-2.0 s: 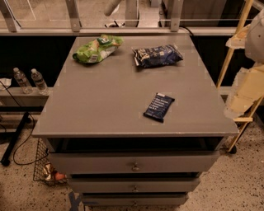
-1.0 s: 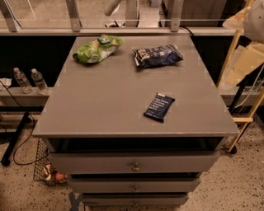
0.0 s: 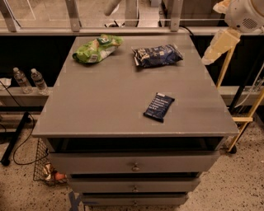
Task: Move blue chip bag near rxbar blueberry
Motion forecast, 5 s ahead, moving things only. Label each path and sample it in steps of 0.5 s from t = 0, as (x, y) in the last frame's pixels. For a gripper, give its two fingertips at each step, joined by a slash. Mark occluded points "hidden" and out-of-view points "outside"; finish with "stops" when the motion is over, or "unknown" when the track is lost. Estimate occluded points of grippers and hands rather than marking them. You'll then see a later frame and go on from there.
blue chip bag: (158, 56) (158, 56) (158, 56) (158, 56) (158, 56) (157, 55) (156, 54) (154, 50) (153, 47) (154, 47) (157, 50)
robot gripper with yellow fingers: (204, 62)/(214, 8) (192, 67)/(205, 24) (184, 70)/(196, 34) (176, 73)/(187, 40) (172, 71)/(182, 44) (173, 60)/(178, 45) (174, 49)/(175, 45) (169, 38)/(171, 35) (164, 31)/(165, 28) (165, 30)/(166, 28) (168, 33)/(169, 31)

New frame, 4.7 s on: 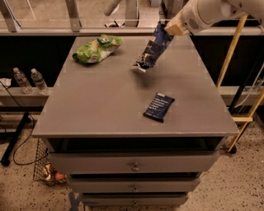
blue chip bag: (155, 47) (158, 52) (162, 57) (165, 62) (165, 67) (165, 74) (165, 81) (164, 86) stops
robot gripper with yellow fingers: (165, 30)/(167, 27) (169, 35)/(171, 32) (173, 40)/(175, 37) (177, 46)/(179, 43) (180, 54)/(181, 51) (182, 66)/(183, 63) (183, 79)/(184, 74) (182, 88)/(184, 82) (177, 90)/(186, 81) (171, 94)/(188, 80) (164, 98)/(191, 78)

